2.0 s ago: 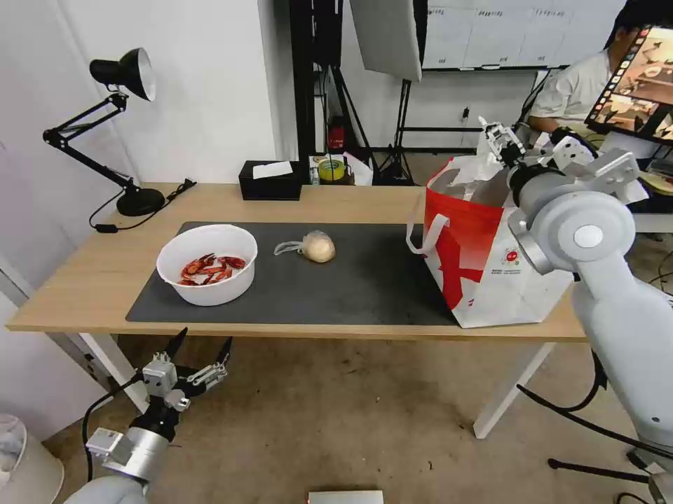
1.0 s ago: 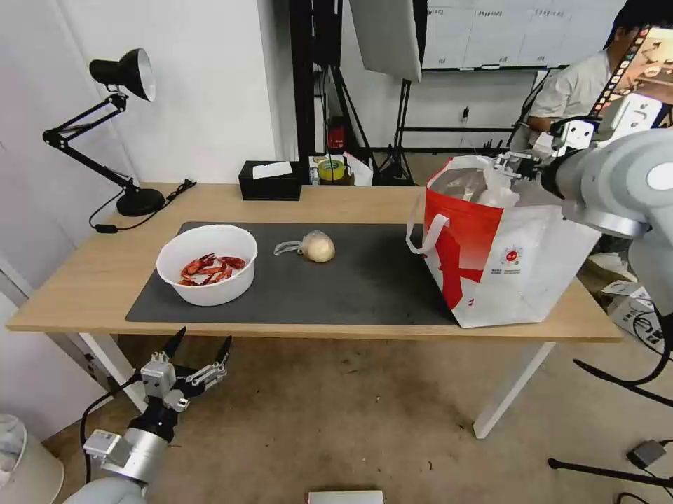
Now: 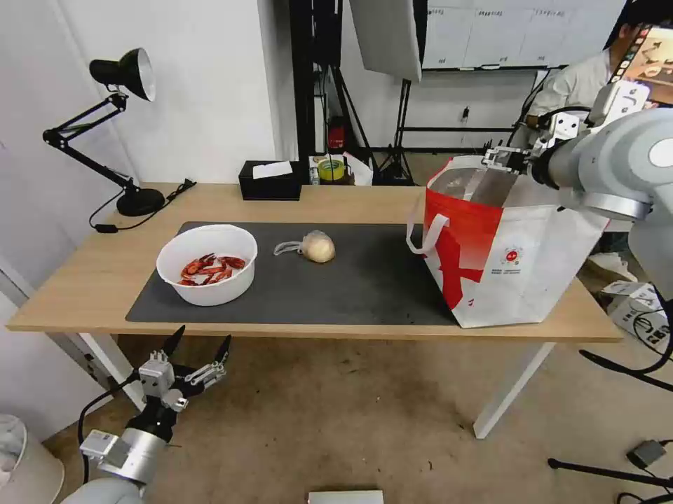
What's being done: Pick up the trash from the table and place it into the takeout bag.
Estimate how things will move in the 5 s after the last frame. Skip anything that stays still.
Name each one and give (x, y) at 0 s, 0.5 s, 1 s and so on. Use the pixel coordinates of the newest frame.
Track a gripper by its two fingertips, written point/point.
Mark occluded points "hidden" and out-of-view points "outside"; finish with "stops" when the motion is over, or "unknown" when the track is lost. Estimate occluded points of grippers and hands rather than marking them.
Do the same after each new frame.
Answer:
robot's right gripper: (537, 176)/(486, 161) (518, 147)/(469, 138) (462, 147)/(415, 166) (436, 217)/(393, 241) (449, 285)/(405, 302) (464, 312)/(419, 323) (463, 320)/(418, 331) (461, 317)/(416, 329) (454, 306)/(410, 318) (430, 265)/(388, 282) (383, 237)/(345, 254)

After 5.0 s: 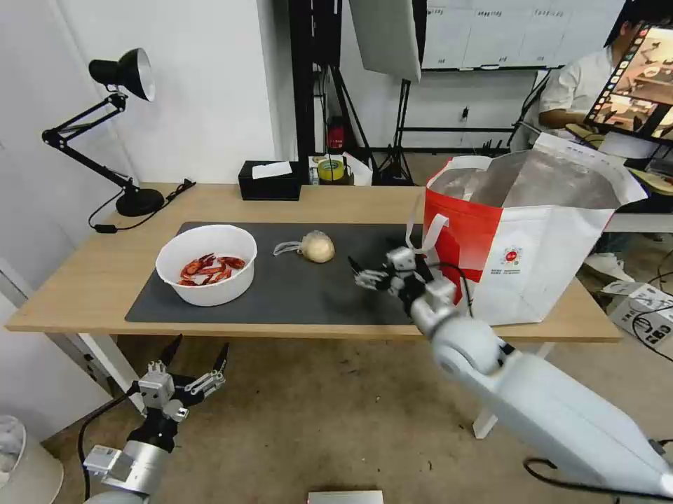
bun in clear plastic wrap: (314, 247) (313, 246) (312, 246) (311, 246) (319, 244) (335, 213) (399, 153) (485, 144) (487, 159) hidden hidden
robot's right gripper: (383, 237)/(345, 254) (348, 233)/(314, 244) (335, 240)/(302, 249) (330, 245)/(300, 253) (332, 249)/(320, 252) (335, 211)/(332, 212) (429, 135)/(425, 135) (484, 162)/(478, 161) (509, 165)/(473, 158) (518, 165)/(465, 155) (445, 161)/(397, 169)

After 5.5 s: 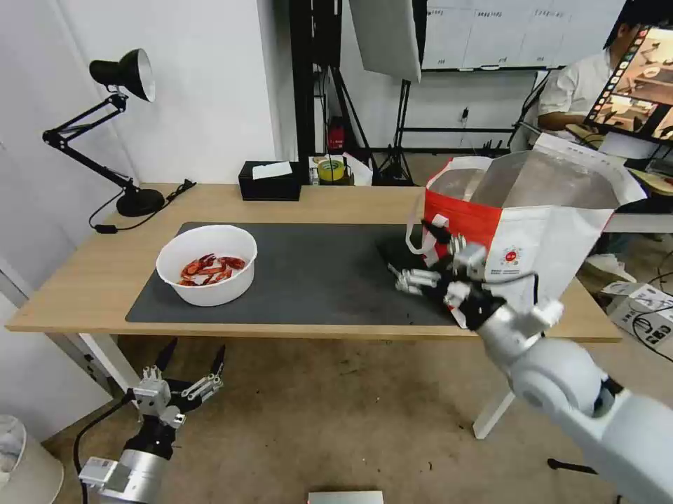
white bowl of crayfish shells: (207, 265) (207, 265) (207, 265) (207, 265) (207, 265) (207, 265) (207, 265) (207, 265) (207, 264) (210, 265) (242, 246)
robot's left gripper: (175, 342)/(224, 348) (174, 345)/(224, 351) (173, 347)/(223, 352) (168, 338)/(219, 344) (131, 285)/(183, 289) (138, 250)/(186, 255) (144, 255)/(185, 252) (145, 272)/(186, 264) (156, 274)/(186, 267) (171, 271)/(180, 269) (181, 259)/(181, 259)
robot's right gripper: (421, 220)/(379, 247) (449, 305)/(407, 323) (469, 322)/(424, 333) stops

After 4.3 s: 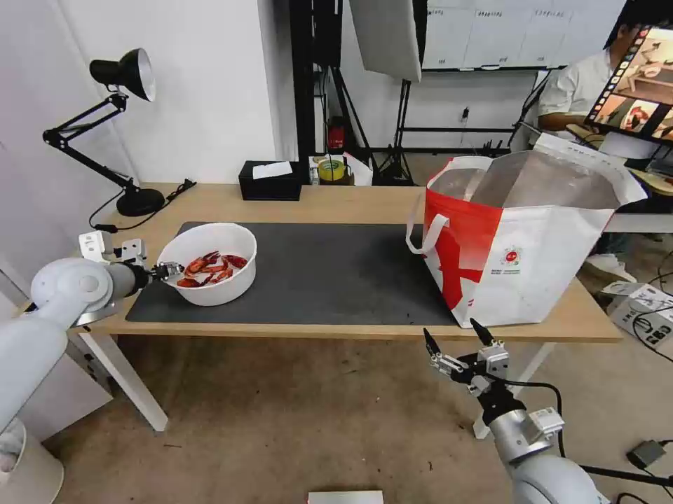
white bowl of crayfish shells: (207, 264) (213, 268) (286, 214) (358, 160) (428, 120) (489, 131) (506, 155) (487, 192) (477, 205) (472, 212) (471, 213)
robot's left gripper: (164, 273)/(182, 269) (180, 264)/(180, 264) (186, 226)/(186, 226) (269, 136)/(269, 136) (393, 107)/(393, 107) (444, 118)/(444, 118) (447, 134)/(447, 134) (463, 152)/(476, 153) (439, 151)/(481, 154) (380, 151)/(427, 152) (274, 184)/(314, 189)

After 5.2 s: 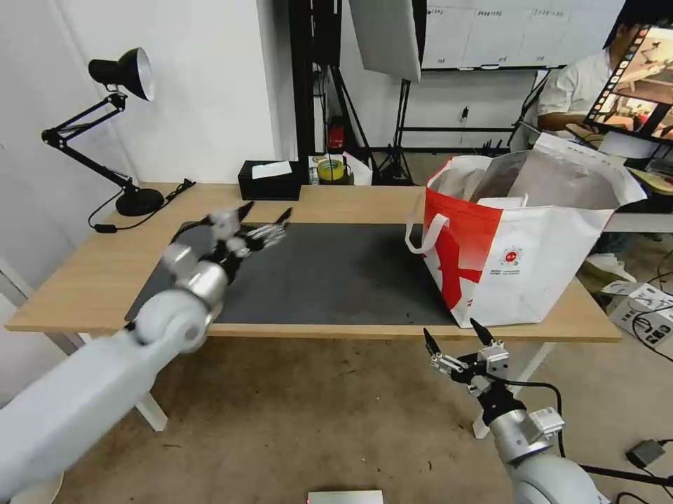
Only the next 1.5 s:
robot's left gripper: (246, 206)/(285, 213) (188, 245)/(233, 255) (140, 315)/(190, 315) (145, 334)/(194, 333)

